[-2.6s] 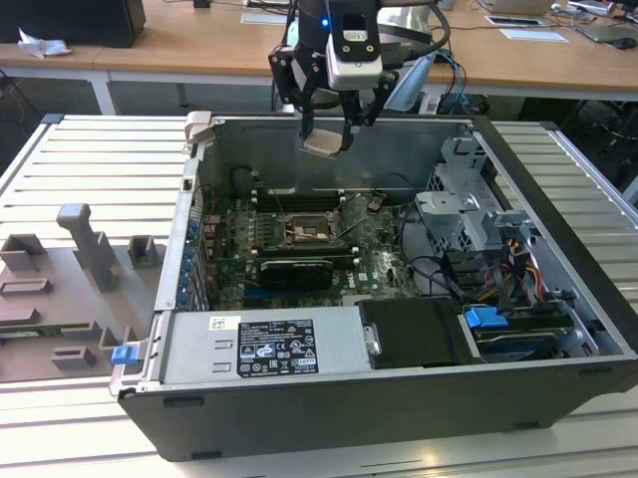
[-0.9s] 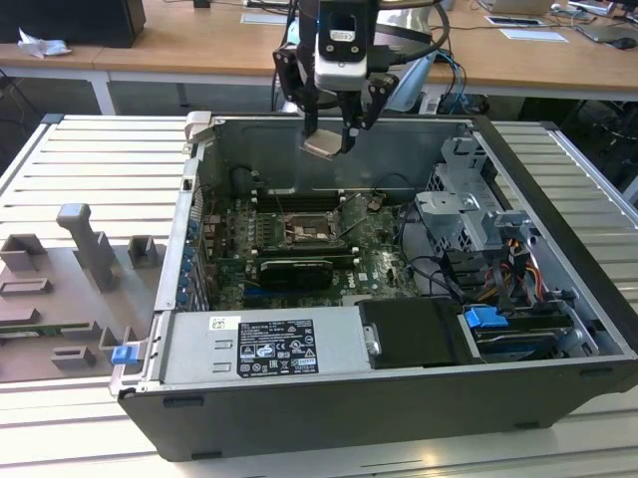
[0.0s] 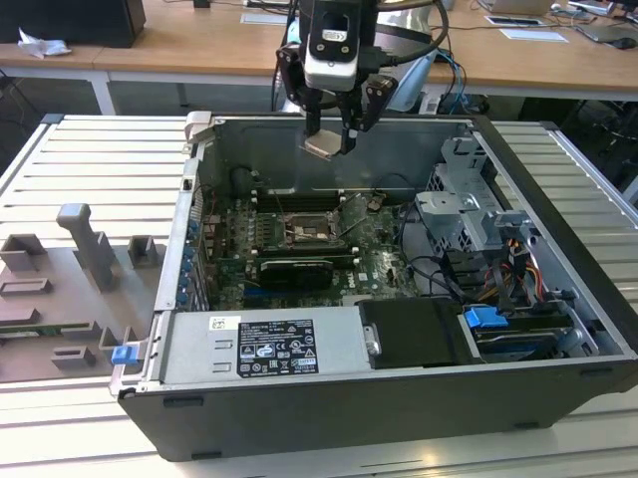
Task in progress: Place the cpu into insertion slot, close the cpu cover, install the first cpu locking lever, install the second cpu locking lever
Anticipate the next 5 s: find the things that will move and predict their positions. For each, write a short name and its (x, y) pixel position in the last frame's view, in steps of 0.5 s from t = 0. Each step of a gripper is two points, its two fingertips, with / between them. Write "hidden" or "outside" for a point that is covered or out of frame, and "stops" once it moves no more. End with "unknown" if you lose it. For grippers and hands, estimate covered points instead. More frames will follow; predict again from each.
gripper: (344, 151)/(315, 137) (345, 152)/(316, 137) (345, 153)/(317, 137) (345, 154)/(318, 137) (344, 154)/(320, 137) (344, 155)/(321, 138) (344, 156)/(322, 138) (344, 157)/(324, 138) (343, 159)/(326, 139) stops

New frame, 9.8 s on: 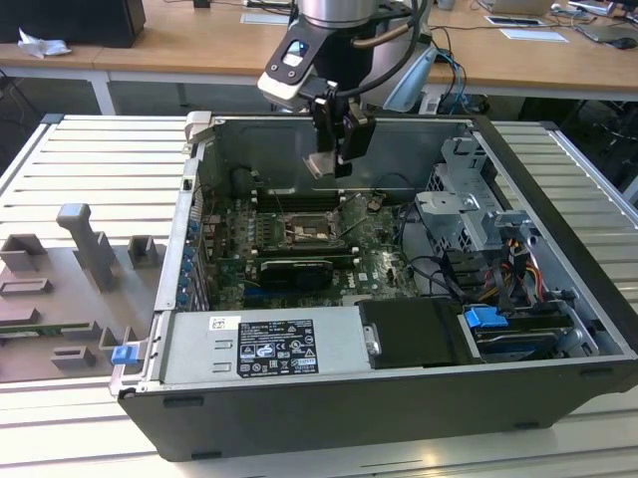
square silver CPU: (324, 163) (324, 165) (323, 166) (323, 168) (323, 169) (323, 170) (323, 172) (323, 173) (323, 175) (323, 179) (323, 183)
gripper: (341, 176)/(326, 156) (340, 177)/(326, 157) (340, 179)/(326, 158) (340, 180)/(326, 159) (340, 181)/(326, 160) (340, 182)/(325, 161) (340, 183)/(325, 163) (339, 184)/(325, 164) (339, 186)/(325, 166) (339, 190)/(325, 169) (338, 194)/(326, 173)

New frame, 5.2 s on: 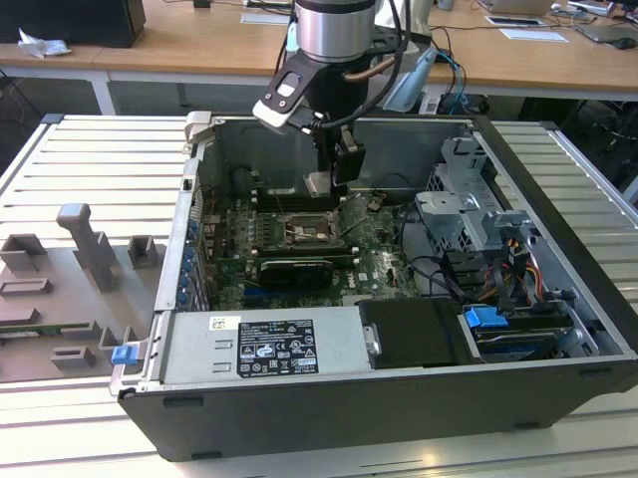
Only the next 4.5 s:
square silver CPU: (323, 184) (323, 187) (323, 189) (323, 193) (322, 204) (324, 208) (324, 211) (324, 213) (324, 216) (323, 219)
gripper: (337, 196)/(326, 175) (336, 199)/(327, 178) (336, 202)/(327, 180) (336, 204)/(326, 183) (333, 218)/(326, 196) (331, 224)/(328, 202) (331, 226)/(328, 204) (330, 228)/(328, 206) (328, 231)/(327, 209) (328, 234)/(325, 212)

